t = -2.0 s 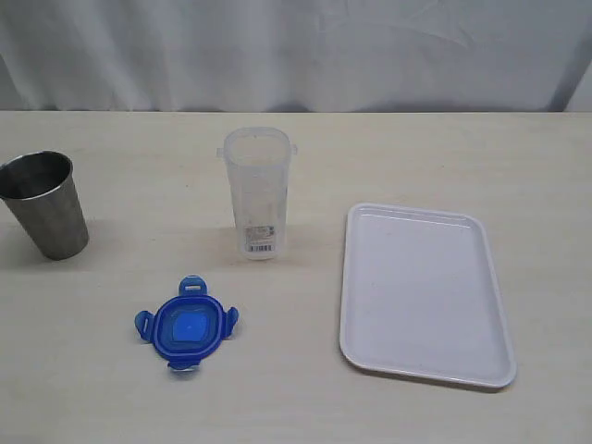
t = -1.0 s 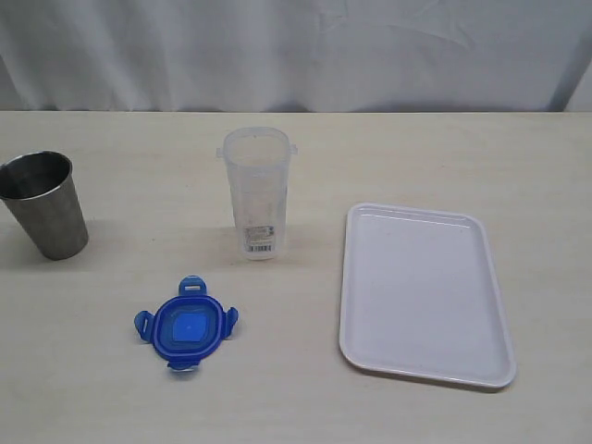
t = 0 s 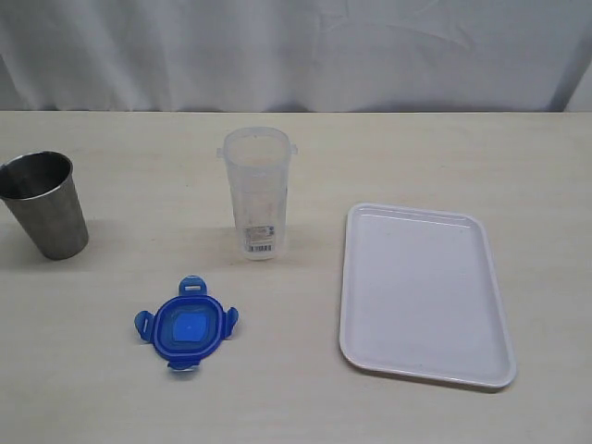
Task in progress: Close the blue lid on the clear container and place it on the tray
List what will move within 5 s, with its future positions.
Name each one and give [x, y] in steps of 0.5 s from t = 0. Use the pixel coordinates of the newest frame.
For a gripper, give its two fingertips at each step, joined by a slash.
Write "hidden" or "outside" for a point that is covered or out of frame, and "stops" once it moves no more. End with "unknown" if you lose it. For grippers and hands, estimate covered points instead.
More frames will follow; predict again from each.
steel cup: [44, 205] [44, 205] [44, 205] [44, 205] [44, 205] [44, 205] [44, 205] [45, 205] [47, 205] [57, 201] [77, 185]
robot's left gripper: outside outside/[56, 190] outside/[72, 216] outside/[78, 218] [5, 216]/[87, 215] [9, 194]/[90, 193] [14, 189]/[94, 190] [16, 189]/[96, 190] [24, 189]/[89, 190] [39, 189]/[102, 192] [63, 167]/[124, 176]

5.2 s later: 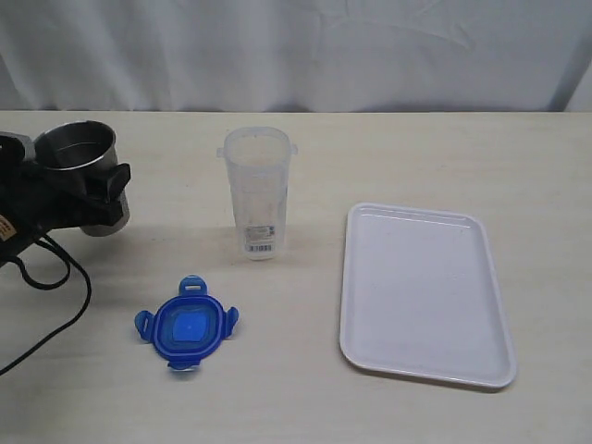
steel cup: [84, 179] [112, 135] [164, 93] [188, 79] [194, 82] [193, 81] [193, 80] [193, 80] [192, 80] [190, 86] [188, 90]
robot's left gripper: [69, 156]/[129, 168] [92, 113]/[151, 126] [158, 56]/[217, 83] [171, 51]/[227, 89] [183, 48]/[232, 99] [186, 43]/[229, 103] [188, 41]/[227, 105] [189, 40]/[226, 106] [189, 41]/[225, 107] [186, 49]/[220, 115] [180, 57]/[225, 112]

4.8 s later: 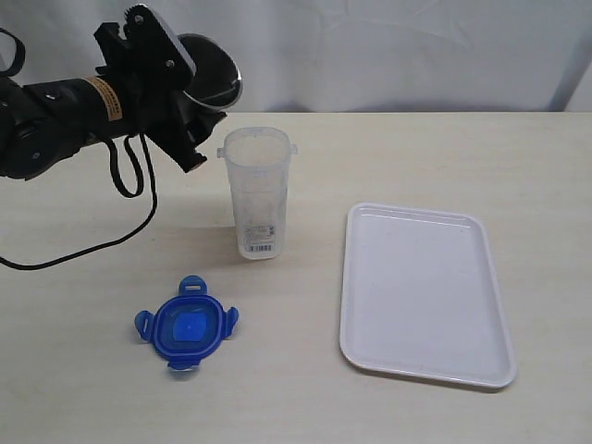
steel cup: [189, 90] [187, 90] [129, 72] [127, 97] [139, 117] stops
robot's left gripper: [182, 54]/[223, 114] [173, 58]/[224, 105] [104, 49]/[167, 61] [111, 78]/[162, 82] [124, 101]/[173, 105] [119, 106]/[178, 111] [121, 117]/[180, 123] [112, 119]/[173, 127] [104, 111]/[167, 120] [85, 138]/[153, 146] [51, 169]/[128, 169]

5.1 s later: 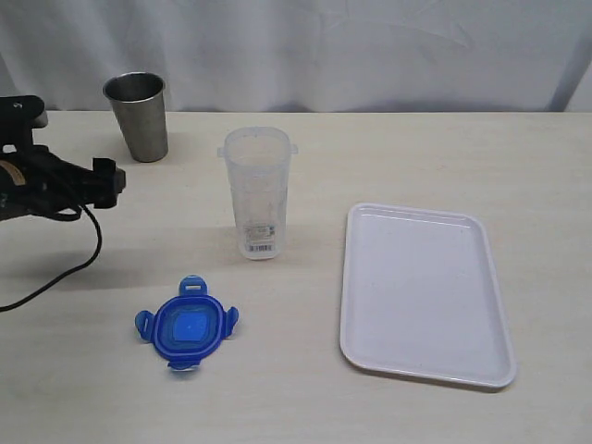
robot's left gripper: [48, 180]/[125, 179] [49, 252]/[129, 250] [71, 277]/[152, 281] [78, 277]/[126, 280] [110, 320]/[155, 318] [124, 314]/[168, 311] [124, 312]/[168, 309] [121, 318]/[165, 315] [122, 313]/[166, 310] [112, 318]/[156, 316] [132, 319]/[175, 318]

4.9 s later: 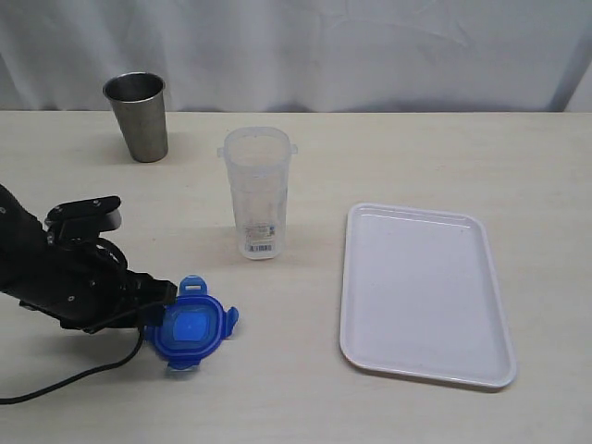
blue lid: [188, 326] [192, 325] [197, 327] [199, 328] [200, 329] [200, 329] [198, 335] [196, 343] [184, 277] [158, 185] [163, 60]
robot's left gripper: [124, 317]/[167, 315] [138, 314]/[180, 315] [146, 320]/[173, 320] [145, 331]/[173, 330] [147, 331]/[174, 330] [147, 332]/[174, 331] [159, 333]/[166, 332] [159, 330]/[167, 331] [156, 263]/[163, 264] [120, 167]/[128, 169] [106, 15]/[115, 19]

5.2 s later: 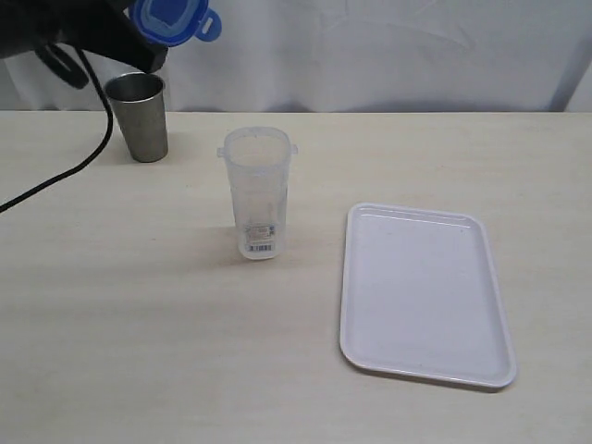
blue lid: [169, 7] [195, 14] [222, 21] [248, 28] [247, 61] [248, 83] [252, 81] [246, 82] [239, 94] [244, 101] [249, 108]
robot's left gripper: outside outside outside outside outside/[255, 9] [236, 51]/[238, 59] [254, 51]/[255, 59] [239, 41]/[242, 50] [242, 60]/[244, 69] [246, 52]/[248, 61] [237, 71]/[239, 79]

